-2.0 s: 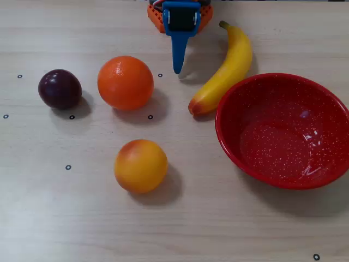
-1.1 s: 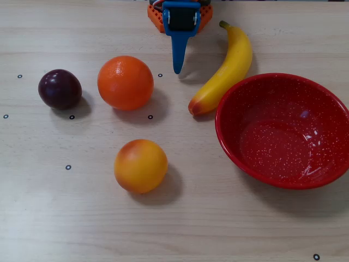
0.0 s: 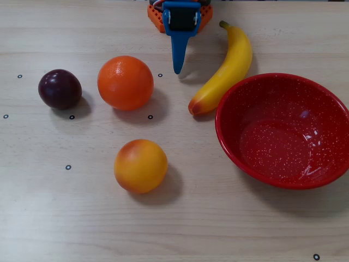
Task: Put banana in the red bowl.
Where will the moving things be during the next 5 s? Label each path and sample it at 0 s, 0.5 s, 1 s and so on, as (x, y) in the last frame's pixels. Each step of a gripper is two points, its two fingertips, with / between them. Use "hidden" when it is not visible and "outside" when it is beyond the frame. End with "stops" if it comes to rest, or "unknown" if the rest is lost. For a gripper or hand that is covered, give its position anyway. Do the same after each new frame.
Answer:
blue robot gripper: (178, 73)/(177, 74) (177, 73)/(179, 74) (179, 68)/(180, 69) (178, 58)/(185, 59) (175, 46)/(193, 49) (188, 36)/(223, 37) (196, 41)/(238, 44) (204, 46)/(246, 46) (212, 53)/(253, 52) (213, 57)/(254, 58) (213, 57)/(252, 61)

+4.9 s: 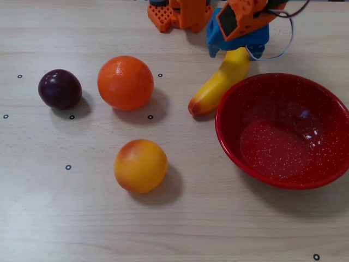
yellow banana: (230, 73) (228, 73) (228, 73) (229, 73) (233, 73) (232, 74) (227, 73) (221, 75) (220, 69) (219, 68) (217, 64)
blue robot gripper: (213, 57)/(252, 61) (212, 58)/(251, 63) (214, 62)/(251, 68) (217, 67)/(251, 74) (220, 69)/(250, 75) (219, 69)/(248, 76) (215, 70)/(244, 78) (209, 71)/(238, 81) (209, 63)/(237, 75) (209, 61)/(239, 73) (207, 56)/(239, 67)

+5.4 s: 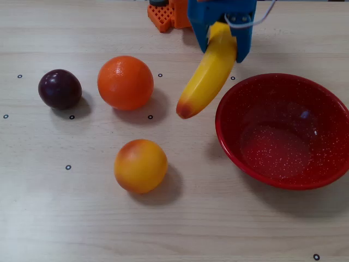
yellow banana: (215, 61) (231, 46) (265, 44) (307, 70) (297, 110) (290, 121) (287, 129) (291, 133) (289, 136) (286, 136) (286, 134)
blue robot gripper: (205, 53)/(239, 63) (218, 38)/(258, 45) (248, 36)/(295, 39) (290, 63)/(339, 62) (282, 102)/(323, 107) (274, 116)/(313, 120) (266, 122)/(311, 122) (261, 117)/(319, 114) (264, 119)/(307, 117) (267, 111)/(284, 111) (255, 88)/(261, 87)

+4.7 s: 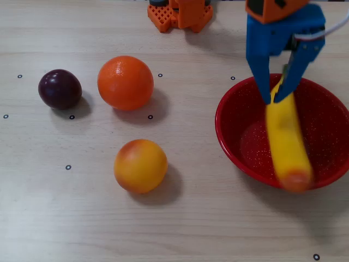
blue robot gripper: (268, 104)/(275, 102) (244, 75)/(249, 74) (217, 62)/(220, 61) (191, 66)/(193, 66) (183, 71)/(185, 71) (180, 76)/(181, 77) (180, 75)/(181, 76) (180, 74)/(181, 75) (180, 73)/(180, 74) stops

